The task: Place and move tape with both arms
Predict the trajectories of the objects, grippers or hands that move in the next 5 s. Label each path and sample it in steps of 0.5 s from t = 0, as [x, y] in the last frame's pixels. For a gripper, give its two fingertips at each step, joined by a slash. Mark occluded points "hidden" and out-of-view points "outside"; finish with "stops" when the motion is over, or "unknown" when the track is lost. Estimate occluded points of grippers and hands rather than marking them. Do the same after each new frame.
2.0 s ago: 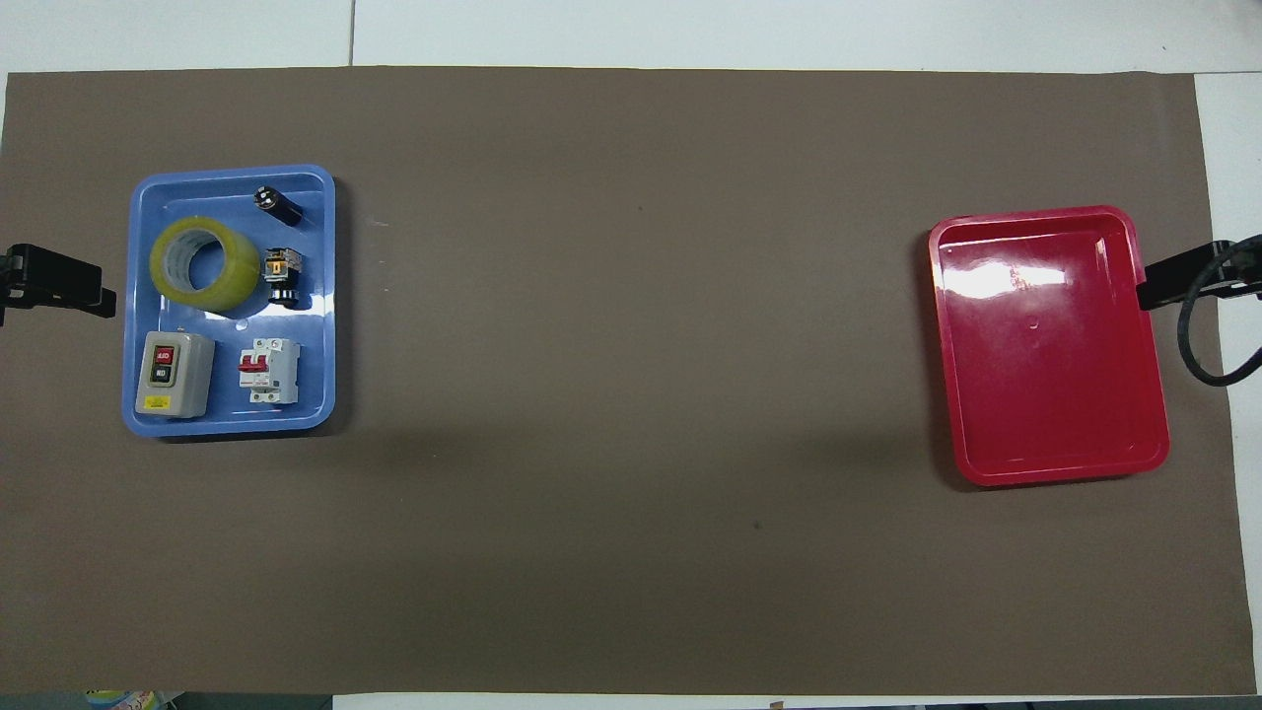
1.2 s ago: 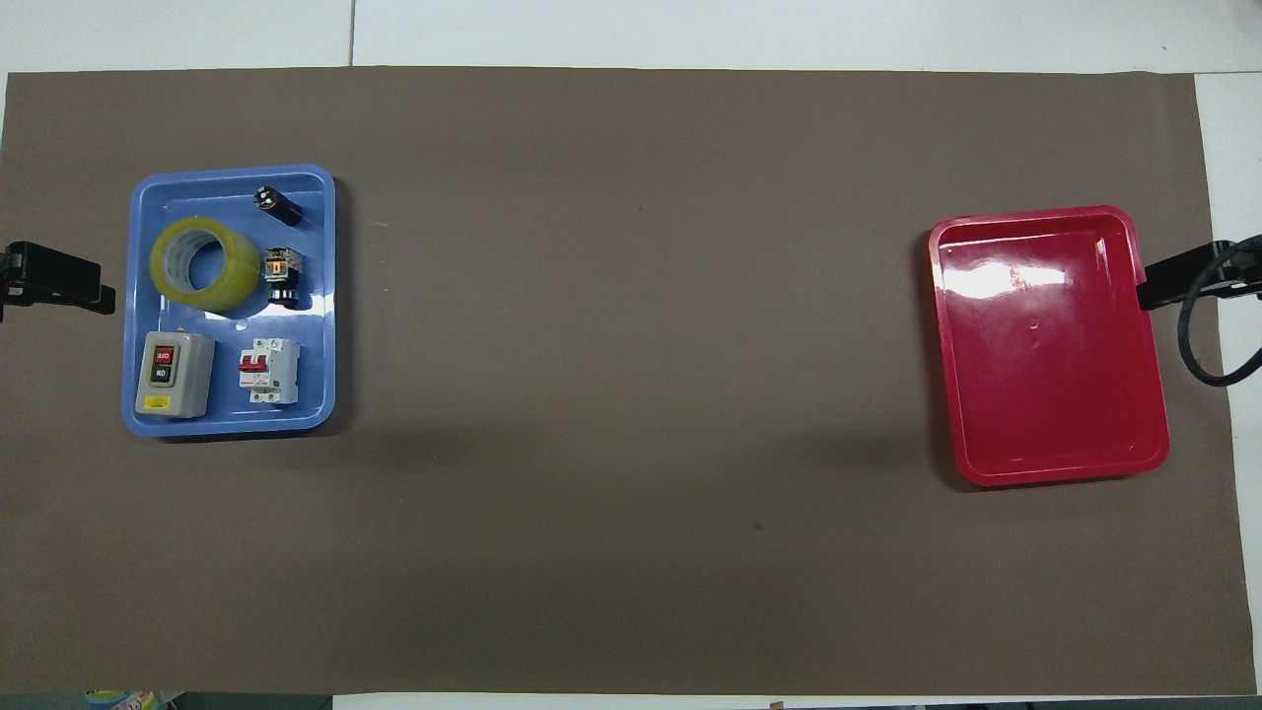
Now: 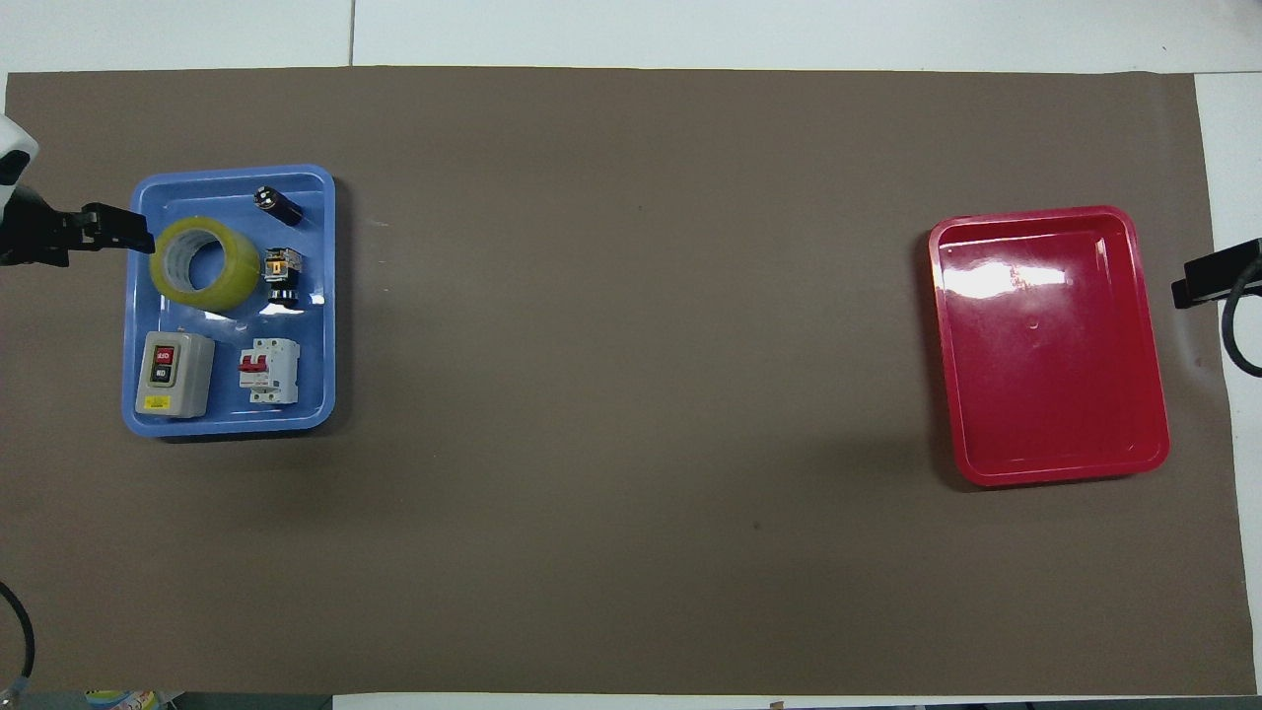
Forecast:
yellow tape roll: [205, 264] [205, 264] [205, 264] [207, 270] [195, 274] [339, 289] [533, 317] [617, 331] [647, 333] stops
robot's left gripper: [137, 239]/[56, 253] [185, 260]/[113, 273] [204, 276]/[138, 288] [182, 279]/[165, 283] [135, 282]/[118, 285] [306, 292]/[288, 295] [505, 320]/[489, 324] [588, 326]/[573, 331] [621, 332]/[601, 337] [523, 312]/[445, 331] [352, 299]/[267, 312]
robot's right gripper: outside/[1185, 292] outside/[1180, 293] outside/[1180, 293] outside/[1184, 294] outside/[1183, 295] outside/[1182, 295] outside/[1181, 295] outside/[1179, 295] outside/[1178, 295] outside/[1174, 297] [1033, 272]/[928, 278]

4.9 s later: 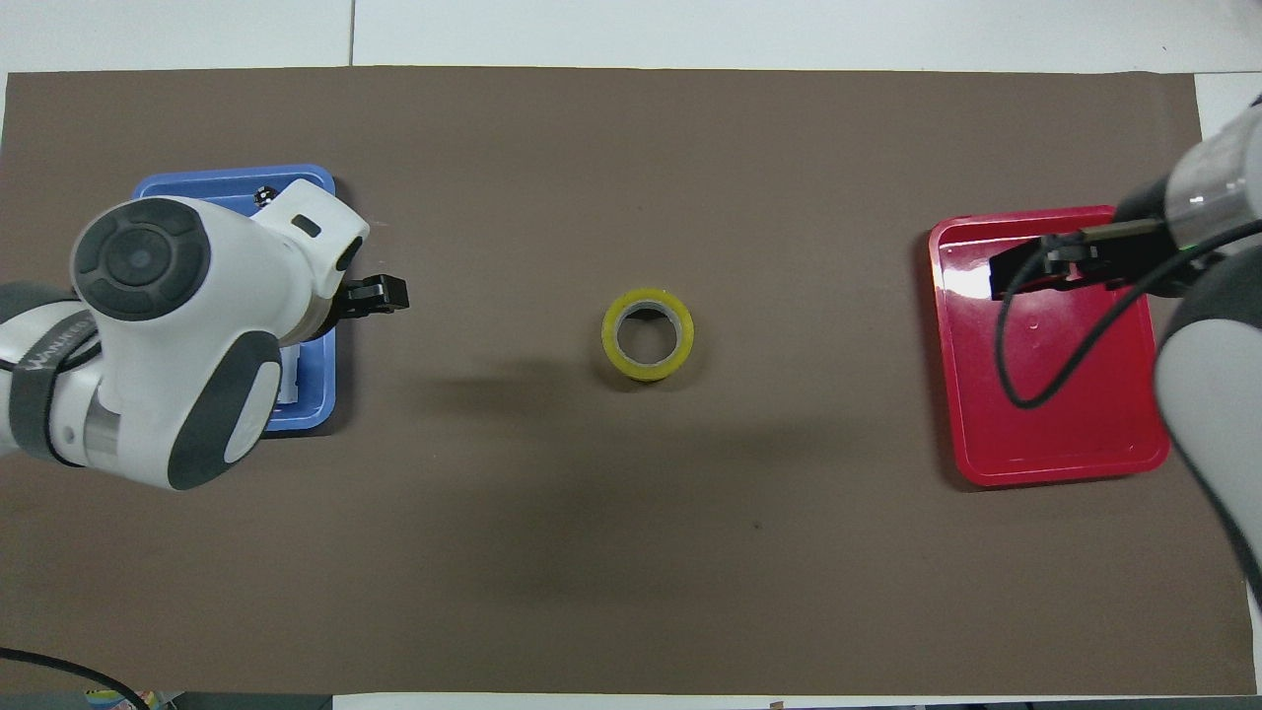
yellow tape roll: [647, 333] [647, 333] [647, 333] [649, 335] [700, 314] [891, 278] [1003, 303] [1048, 338] stops
robot's left gripper: [379, 298]/[295, 312] [208, 294]/[115, 308] [78, 294]/outside [108, 306]/[5, 318] [119, 306]/[16, 316] [115, 296]/[12, 307] stops
robot's right gripper: [1105, 276]/[999, 286] [781, 272]/[695, 270] [720, 309]/[650, 310] [713, 331]/[671, 331] [718, 334]/[702, 335] [955, 249]/[937, 252] [1076, 296]/[1060, 299] [1099, 327]/[1084, 331] [1093, 331]/[1078, 335] [1120, 310]/[1067, 325] [1191, 256]/[1103, 273]

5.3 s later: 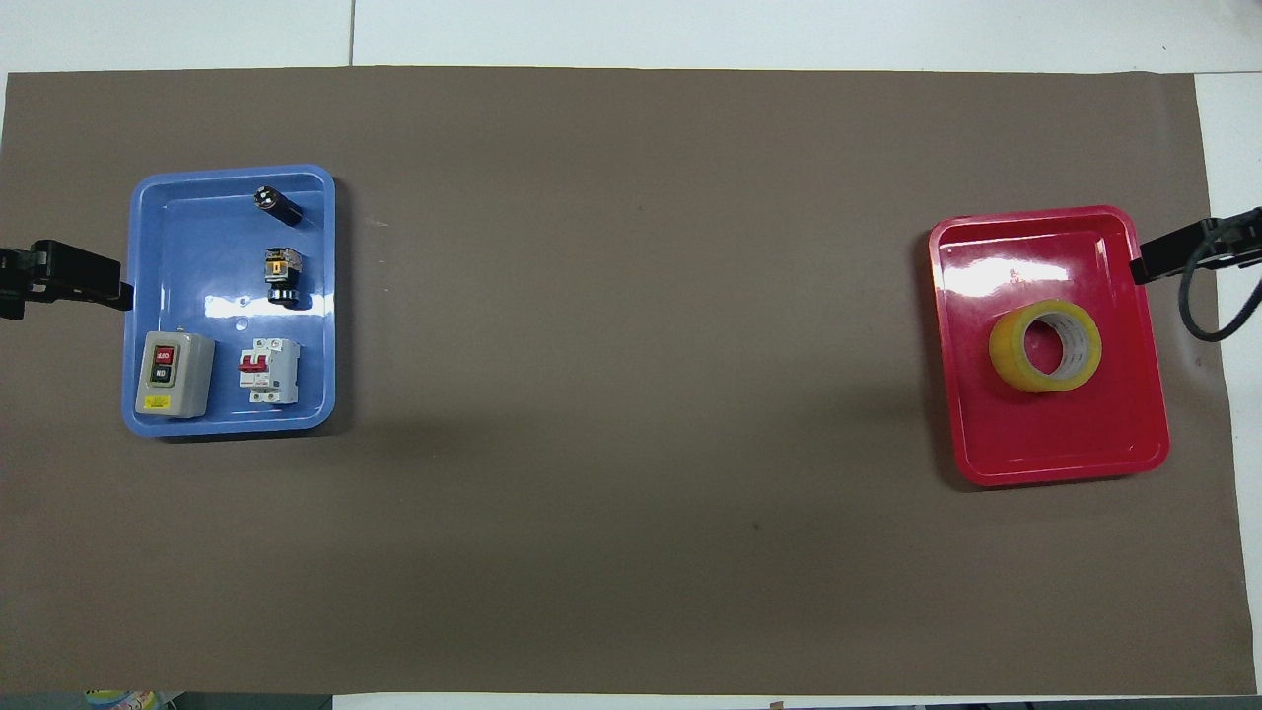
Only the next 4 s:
robot's right gripper: [1247, 254]/[1147, 271] outside/[1172, 333] [1251, 335]/[1146, 346] outside/[1173, 301] outside/[1180, 297] outside/[1168, 297] outside/[1189, 297] stops

